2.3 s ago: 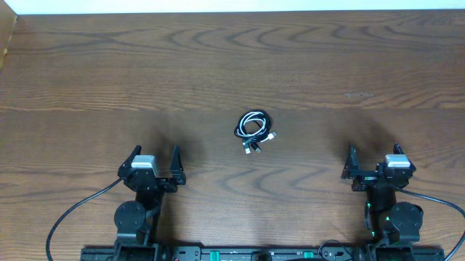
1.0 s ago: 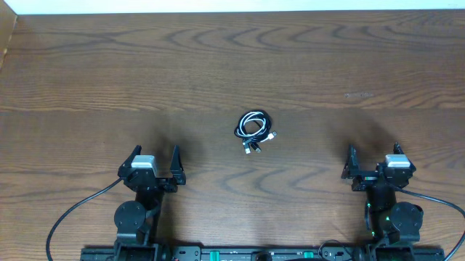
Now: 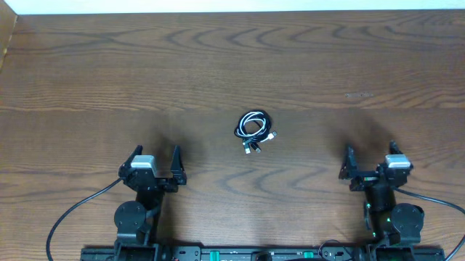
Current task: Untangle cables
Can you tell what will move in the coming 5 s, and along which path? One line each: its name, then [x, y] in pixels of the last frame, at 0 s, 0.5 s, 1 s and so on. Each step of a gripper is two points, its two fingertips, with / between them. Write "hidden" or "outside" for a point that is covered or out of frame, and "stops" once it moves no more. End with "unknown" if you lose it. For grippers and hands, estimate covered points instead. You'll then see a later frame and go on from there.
robot's left gripper: [144, 146]/[179, 148] [166, 138]/[197, 153] [151, 126]/[190, 143] [180, 122]/[211, 122] [203, 135]/[229, 124] [204, 141]/[232, 132] [195, 136]/[224, 130] stops
robot's right gripper: [346, 145]/[386, 143] [327, 158]/[355, 138] [347, 153]/[389, 133] [310, 126]/[337, 114] [269, 122]/[289, 125] [258, 118]/[277, 126] [261, 117]/[274, 122] [260, 119]/[271, 123] [258, 119]/[268, 122] [262, 120]/[271, 123] [258, 124]/[266, 127]

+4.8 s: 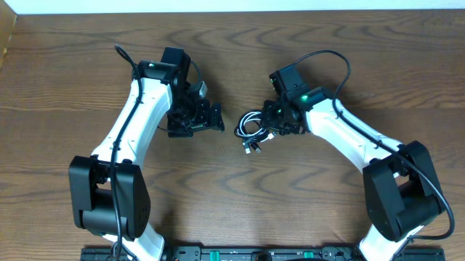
black cable: [253, 128] [253, 128] [264, 110] [275, 91] [266, 102] [252, 120] [242, 135] [244, 133] [246, 132] [253, 130] [249, 125]
white cable: [254, 128] [254, 128] [265, 108] [277, 89] [268, 100] [254, 118] [243, 133] [245, 132] [247, 131] [254, 129] [251, 125]
robot's left gripper: [194, 134]/[223, 129] [194, 134]/[223, 129] [194, 134]/[223, 129] [194, 135]/[223, 130] [193, 139]/[223, 132] [216, 147]/[241, 136] [221, 130]/[244, 126] [220, 127]/[238, 121] [224, 119]/[236, 115] [210, 111]/[225, 102] [222, 119]/[238, 115]
robot's right gripper: [260, 122]/[269, 125] [259, 124]/[267, 126] [263, 126]/[263, 126] [277, 90]/[277, 90] [266, 96]/[266, 96] [253, 109]/[253, 109] [239, 113]/[239, 113] [251, 114]/[251, 114] [249, 116]/[249, 116] [253, 114]/[253, 114] [245, 109]/[245, 109]

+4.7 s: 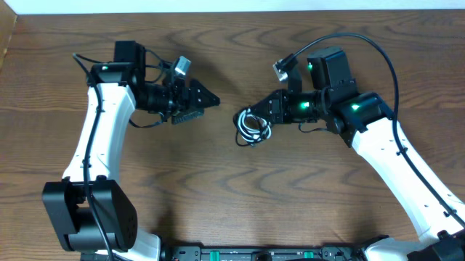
black cable: [251, 127] [248, 124] [248, 127] [250, 129] [246, 141] [242, 153] stops
white cable: [254, 126] [250, 124] [250, 125] [251, 130] [246, 141] [240, 152] stops
robot's left gripper: [205, 111]/[219, 102] [221, 119]/[237, 116] [223, 118]/[235, 117] [231, 116]/[240, 115] [237, 115]/[238, 115] [215, 122]/[217, 122] [214, 130]/[231, 126] [230, 135]/[247, 136] [238, 140]/[242, 140] [229, 136]/[252, 141] [238, 140]/[258, 150]
robot's right gripper: [251, 110]/[251, 110] [242, 114]/[242, 114] [240, 118]/[240, 118] [237, 121]/[237, 121] [237, 122]/[237, 122] [248, 126]/[248, 126] [254, 125]/[279, 129] [283, 122]/[313, 134] [287, 125]/[317, 136] stops

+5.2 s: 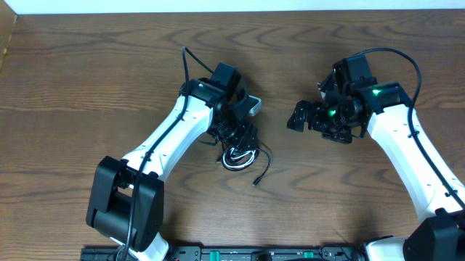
black cable: [242, 154] [243, 159] [255, 154] [262, 139] [256, 132] [245, 132] [221, 129] [230, 132] [240, 140] [218, 142] [251, 137]
white cable: [240, 155] [241, 159] [252, 156] [261, 140] [252, 130] [242, 134] [225, 132] [235, 132] [245, 138] [226, 141] [256, 136]
robot's left gripper: [240, 140]/[256, 148] [241, 151]/[248, 155] [253, 146]/[254, 147] [259, 127]/[260, 127] [242, 130]/[243, 130] [218, 132]/[219, 131] [199, 131]/[201, 131] [244, 128]/[245, 128] [250, 128]/[251, 128] [197, 135]/[198, 134] [251, 124]/[252, 124]
robot's right gripper: [288, 125]/[319, 134] [288, 126]/[320, 136] [285, 127]/[316, 137] [262, 130]/[290, 134] [285, 137]/[285, 137] [307, 142]/[307, 142] [319, 138]/[335, 146] [257, 127]/[286, 128] [263, 132]/[265, 132] [286, 131]/[286, 131] [283, 120]/[300, 123]

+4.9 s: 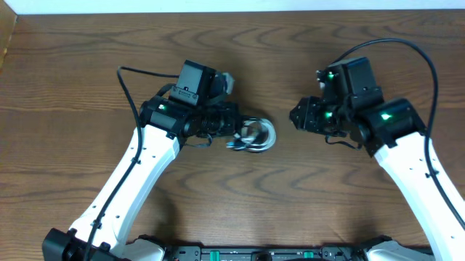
black cable: [251, 136] [251, 142] [255, 141] [256, 140] [255, 140] [255, 141] [256, 142] [204, 152] [244, 136] [261, 133] [270, 129]
white cable: [256, 135] [258, 142] [261, 141] [261, 140] [260, 141] [261, 141] [264, 141] [206, 150] [248, 135] [263, 134] [272, 130]
robot's left gripper: [241, 124]/[242, 124] [256, 128]/[257, 127] [257, 125]/[258, 125] [256, 124]/[258, 124] [256, 123]/[257, 123] [256, 123]/[257, 123] [246, 133]/[247, 132] [199, 142]/[200, 142] [235, 121]/[236, 121] [269, 111]/[269, 111] [273, 107]/[274, 107]
robot's right gripper: [290, 115]/[306, 119] [280, 133]/[294, 136] [279, 135]/[295, 138] [275, 142]/[290, 145] [275, 142]/[283, 143] [279, 144]/[281, 144] [288, 144]/[288, 144] [330, 132]/[330, 132] [336, 123]/[345, 128] [305, 130]/[324, 137] [297, 134]/[314, 142]

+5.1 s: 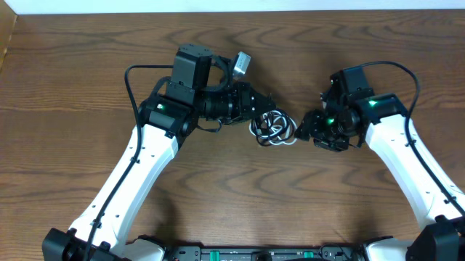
black cable: [272, 128] [267, 127] [264, 127] [259, 121] [258, 119] [227, 147] [189, 147] [191, 145] [246, 98] [228, 117] [250, 129]
white cable: [274, 128] [264, 128] [262, 126] [258, 122] [263, 123] [254, 140] [207, 148] [205, 149] [249, 102] [222, 121] [247, 134]
robot's left gripper: [274, 106]/[274, 106] [274, 106]/[275, 105] [274, 105]/[275, 104] [264, 97]/[265, 97] [250, 92]/[250, 91] [187, 135]/[188, 134] [159, 140]/[160, 139] [185, 121]/[186, 120] [235, 83]/[236, 83] [244, 88]/[244, 88] [269, 100]/[269, 99]
robot's right gripper: [294, 134]/[311, 141] [282, 132]/[299, 138] [280, 134]/[296, 139] [273, 128]/[288, 134] [293, 139]/[293, 139] [313, 137]/[313, 137] [393, 125]/[393, 125] [401, 133]/[405, 136] [342, 125]/[357, 133] [285, 116]/[310, 120] [257, 121]/[279, 116]

